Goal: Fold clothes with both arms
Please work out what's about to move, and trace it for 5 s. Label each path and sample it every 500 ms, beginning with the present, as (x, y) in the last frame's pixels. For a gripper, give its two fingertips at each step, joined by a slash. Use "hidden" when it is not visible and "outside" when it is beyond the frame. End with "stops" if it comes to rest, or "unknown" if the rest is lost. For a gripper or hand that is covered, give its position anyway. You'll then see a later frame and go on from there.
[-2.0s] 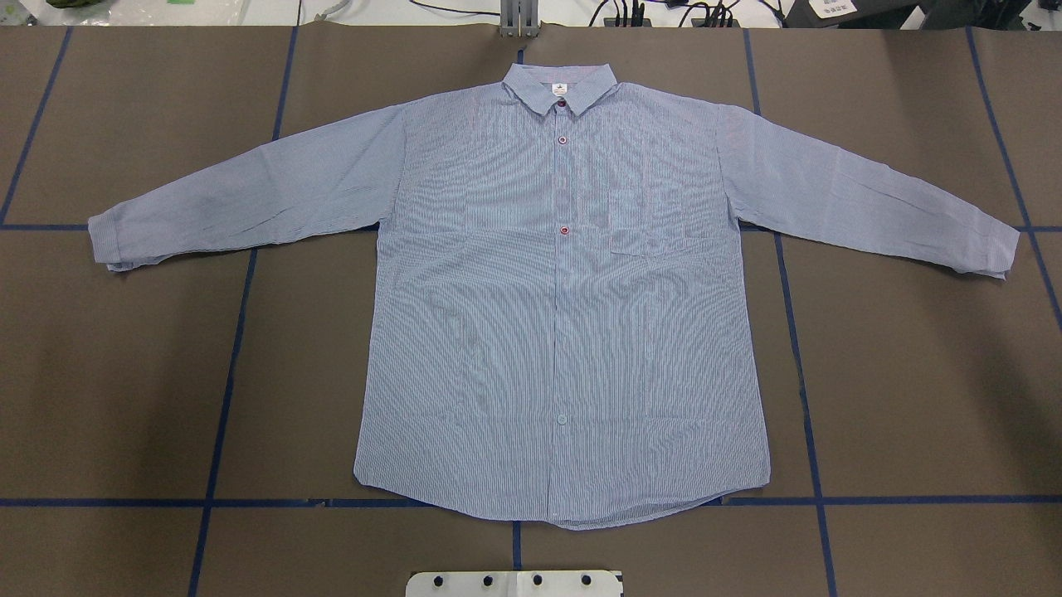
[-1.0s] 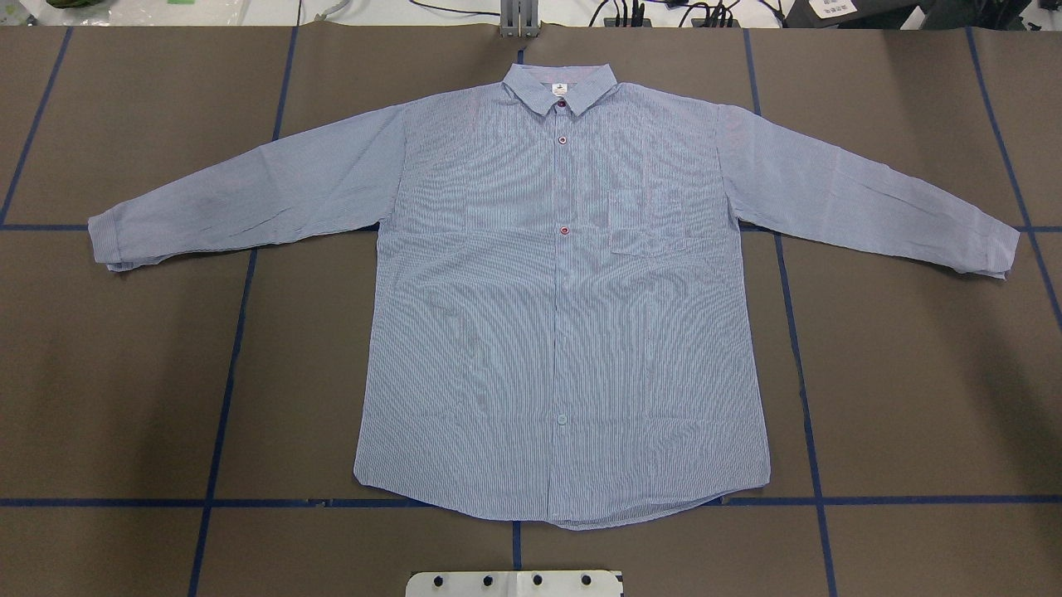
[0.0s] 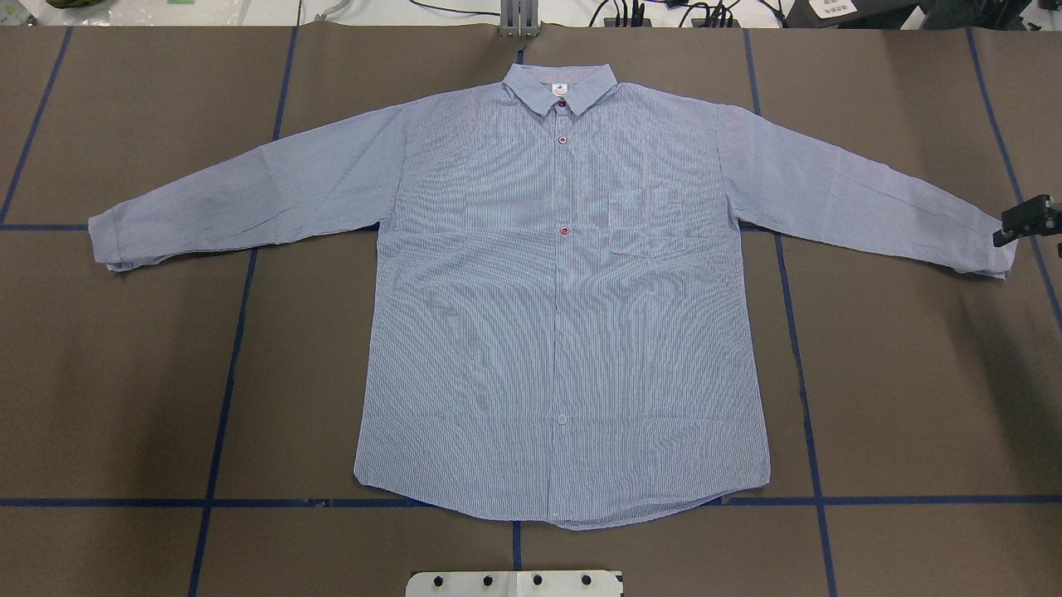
blue striped shirt: (559, 285) (559, 285) (559, 285) (559, 285) (559, 285) (546, 285) (530, 289) (518, 292) stops
robot's right gripper: (998, 242)/(1058, 252) (988, 257)/(1044, 269) (981, 263)/(1030, 276) (991, 269)/(1008, 274) (984, 252)/(984, 252) (880, 183)/(880, 183) (673, 143)/(674, 143) (514, 138)/(514, 138) (474, 153)/(474, 153) (440, 159)/(473, 171) (480, 156)/(540, 178)

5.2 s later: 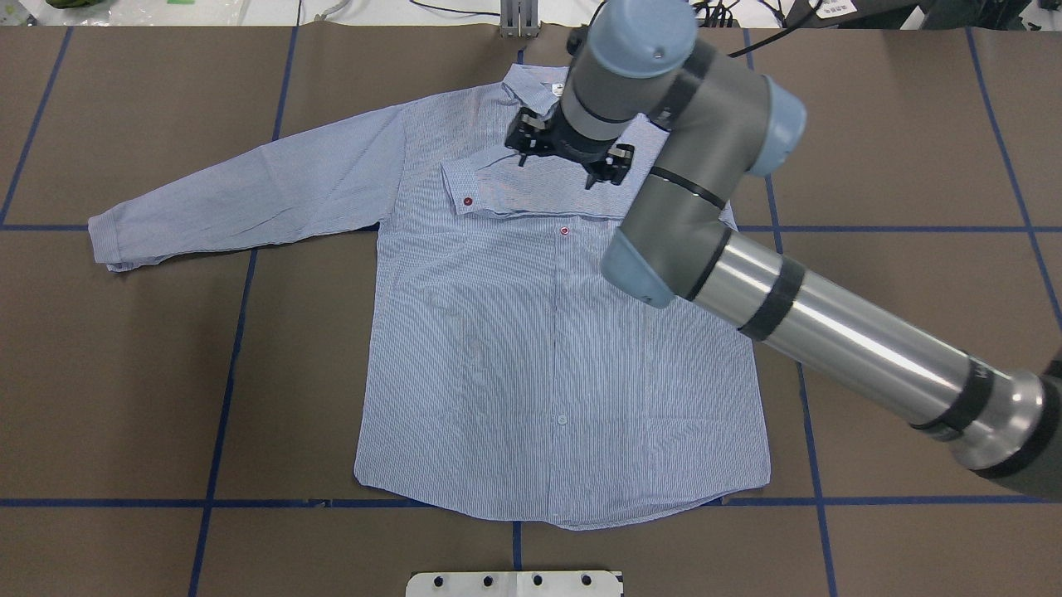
blue striped shirt: (514, 294) (514, 294) (514, 294) (514, 294) (515, 294) (517, 294) (526, 295) (541, 298) (555, 303) stops
robot's left gripper: outside (34, 180)/(88, 178) (81, 224)/(126, 216) (79, 245)/(116, 237) (87, 251)/(111, 246) (114, 240)/(115, 240) (199, 168)/(199, 168) (350, 119)/(350, 119) (504, 127)/(505, 127) (583, 149)/(583, 149) (626, 186)/(627, 186)
robot's right gripper: (530, 160)/(591, 181) (723, 140)/(782, 165) (836, 165)/(896, 184) (850, 167)/(911, 186) (853, 164)/(914, 183) (864, 160)/(926, 180) (876, 164)/(937, 184) (891, 177)/(951, 197) (908, 182)/(967, 201) stops

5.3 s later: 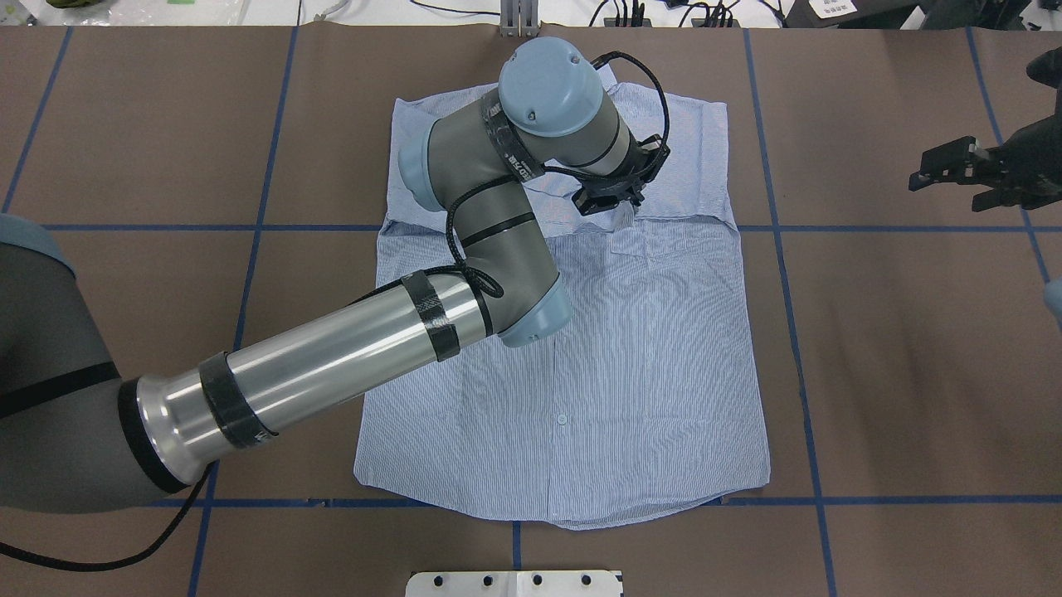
robot's left gripper: (636, 197)/(637, 196) (646, 208)/(652, 205) (650, 214)/(667, 201) (552, 233)/(569, 221) (432, 223)/(446, 214) (411, 220)/(426, 210) (406, 221)/(422, 211) (402, 224)/(418, 214) (396, 256)/(415, 243) (365, 408)/(386, 394) (330, 460)/(350, 448)
robot's right gripper: (913, 184)/(972, 203) (913, 184)/(972, 203) (881, 193)/(941, 213) (745, 275)/(803, 302) (697, 411)/(750, 451) (741, 451)/(787, 490) (748, 456)/(785, 491) (755, 469)/(771, 483) (759, 482)/(760, 483) stops

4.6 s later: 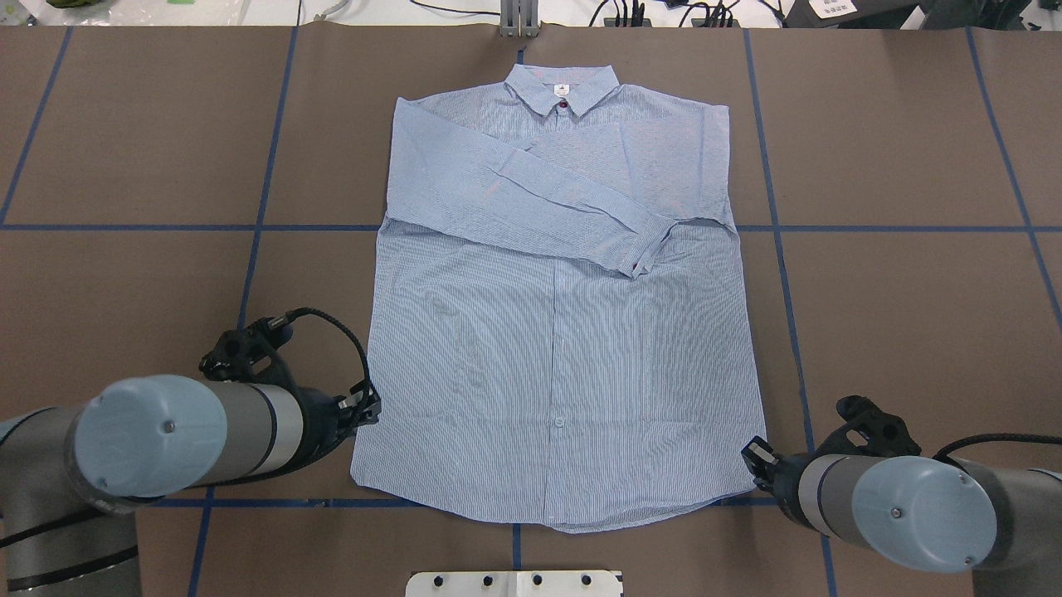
robot's left gripper: (355, 424)/(376, 410) (333, 464)/(353, 452) (348, 469)/(367, 457) (348, 470)/(367, 459) (343, 471)/(362, 460) (352, 471)/(365, 463) (359, 468)/(360, 467) (349, 475)/(372, 461) (348, 478)/(369, 465) (359, 473)/(361, 472) (362, 473)/(363, 473)

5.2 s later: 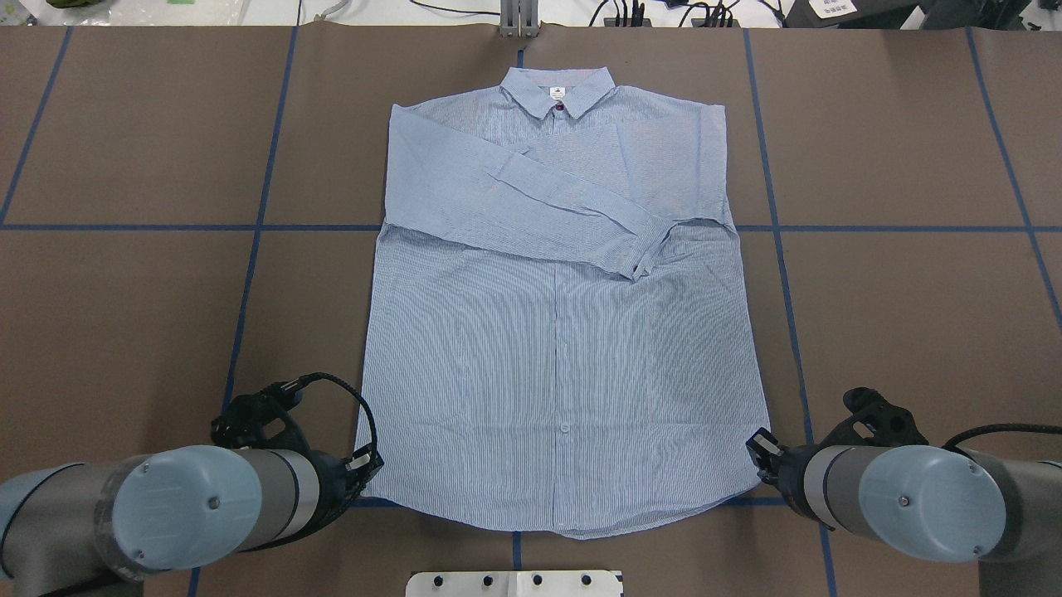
blue striped shirt: (561, 315) (543, 340) (540, 340) (538, 288) (529, 223) (529, 215) (533, 209) stops
robot's left gripper: (359, 481)/(359, 481) (338, 527)/(339, 526) (343, 520)/(343, 520) (333, 353)/(333, 352) (299, 207)/(300, 207) (325, 156)/(325, 156) (354, 132)/(354, 131) (358, 130)/(359, 130) (363, 135)/(363, 134) (362, 139)/(362, 139) (360, 144)/(371, 133)
robot's right gripper: (764, 472)/(766, 473) (756, 479)/(757, 480) (750, 471)/(751, 472) (752, 350)/(753, 351) (769, 213)/(769, 215) (727, 158)/(728, 159) (717, 156)/(718, 158) stops

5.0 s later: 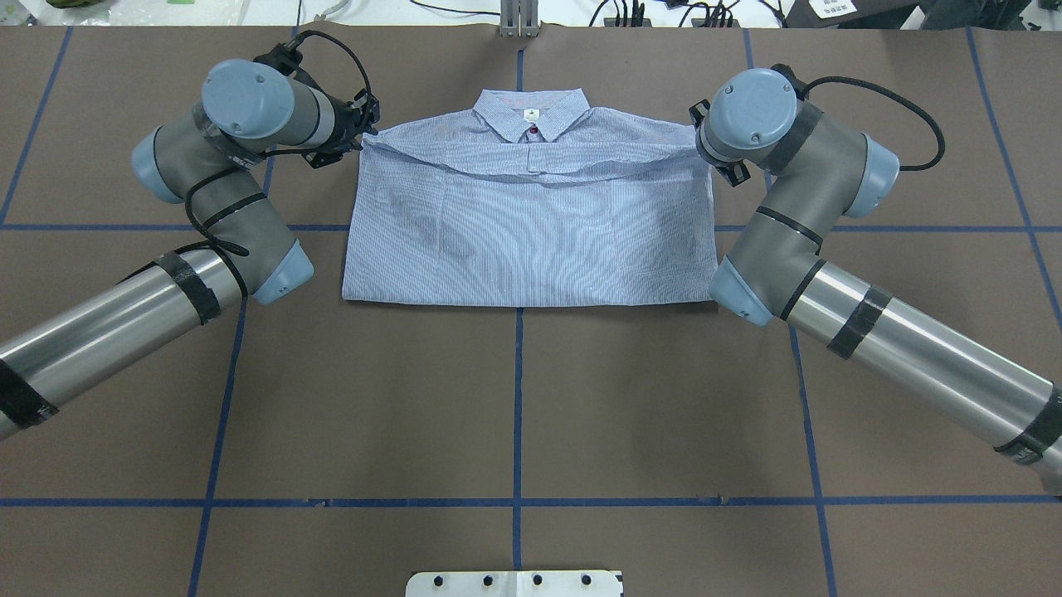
blue striped shirt: (531, 206) (531, 206) (531, 206) (531, 206) (531, 206) (531, 206) (531, 207) (566, 286) (616, 397) (622, 405) (626, 411)
robot's left gripper: (360, 144)/(371, 133) (352, 117)/(368, 100) (335, 108)/(350, 90) (330, 108)/(346, 89) (326, 111)/(342, 92) (326, 110)/(341, 92) (325, 112)/(340, 93) (328, 118)/(344, 99) (347, 219)/(365, 200) (377, 332)/(397, 310) (397, 367)/(418, 344)
robot's right gripper: (711, 152)/(711, 153) (702, 146)/(704, 149) (689, 136)/(709, 171) (705, 228)/(732, 267) (713, 267)/(740, 304) (706, 274)/(727, 307) (712, 288)/(713, 289) (716, 391)/(716, 392) outside (682, 563)/outside (656, 416)/(704, 480)

